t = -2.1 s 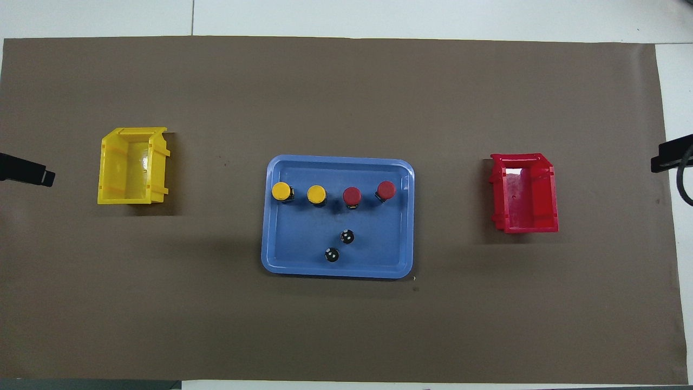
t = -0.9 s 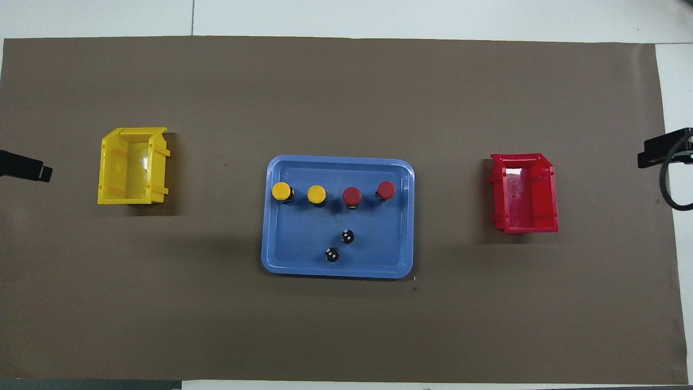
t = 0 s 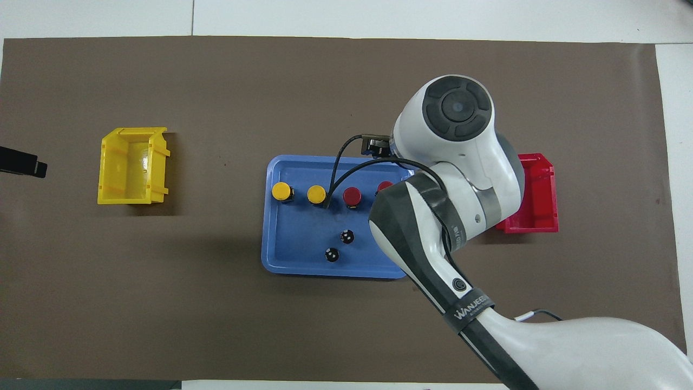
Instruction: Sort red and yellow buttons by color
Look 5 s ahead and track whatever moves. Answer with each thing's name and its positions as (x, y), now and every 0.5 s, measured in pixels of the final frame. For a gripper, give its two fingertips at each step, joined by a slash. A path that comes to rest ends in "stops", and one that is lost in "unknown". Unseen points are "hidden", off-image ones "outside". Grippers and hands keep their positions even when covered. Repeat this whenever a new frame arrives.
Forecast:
red button: (386, 191) hidden hidden hidden hidden hidden (524, 205) hidden hidden (524, 205) (524, 205)
yellow button: (283, 192) (283, 192) (283, 192) (283, 192) (283, 192) (283, 192) (283, 192) (217, 179) (128, 164) (125, 176) (127, 181)
robot's left gripper: (41, 168)/outside (70, 166)/(12, 163) (67, 175)/(10, 172) (212, 163)/(162, 167) (287, 178)/(247, 184) (294, 184)/(257, 189) (290, 188)/(273, 191) (205, 165)/(184, 166) (120, 158)/(101, 158) (135, 178)/(117, 178) (133, 179)/(108, 179)
robot's right gripper: (420, 163)/(377, 156) (402, 188)/(367, 184) (401, 190)/(375, 188) (418, 173)/(400, 171) (565, 163)/(543, 163) (550, 190)/(531, 190) (534, 201)/(517, 202) (545, 198)/(517, 200) (492, 145)/(457, 145) (366, 176)/(335, 174) (361, 188)/(333, 187)

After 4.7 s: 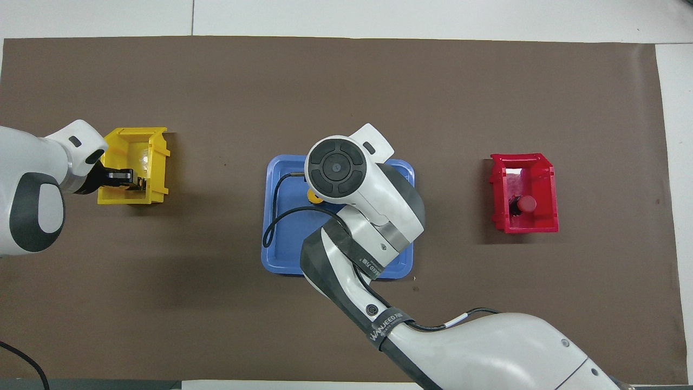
red button: hidden hidden hidden hidden (481, 146) hidden (524, 182) stops
yellow button: (316, 195) (316, 195) (316, 195) (316, 195) (316, 195) hidden hidden hidden hidden (110, 143) (124, 146)
robot's left gripper: (133, 179)/(115, 180) (134, 178)/(105, 179) (104, 153)/(56, 152) (232, 167)/(185, 171) (325, 189)/(284, 197) (327, 188)/(294, 196) (333, 191)/(305, 199) (321, 181)/(304, 186) (166, 134)/(145, 136) (107, 140)/(89, 140) (121, 144)/(103, 145)
robot's right gripper: (359, 179)/(329, 178) (363, 191)/(334, 190) (363, 195)/(339, 194) (377, 180)/(362, 179) (525, 140)/(507, 141) (544, 162)/(527, 163) (533, 175)/(518, 176) (531, 180)/(516, 180) (540, 176)/(515, 177) (581, 151)/(539, 153) (667, 165)/(606, 165)

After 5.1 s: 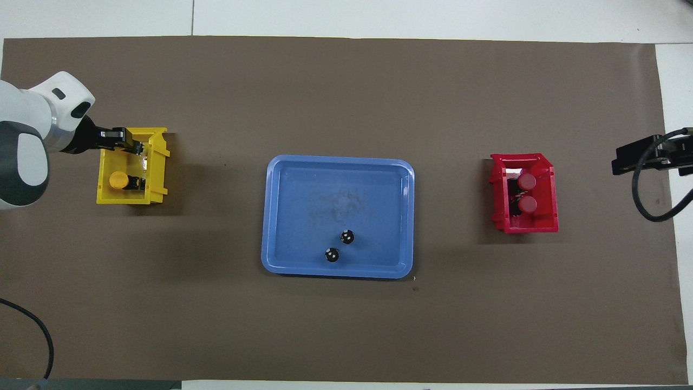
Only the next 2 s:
robot's left gripper: (128, 143)/(111, 144) (135, 143)/(119, 145) (138, 146)/(121, 147) (135, 138)/(111, 141) (117, 135)/(71, 137)

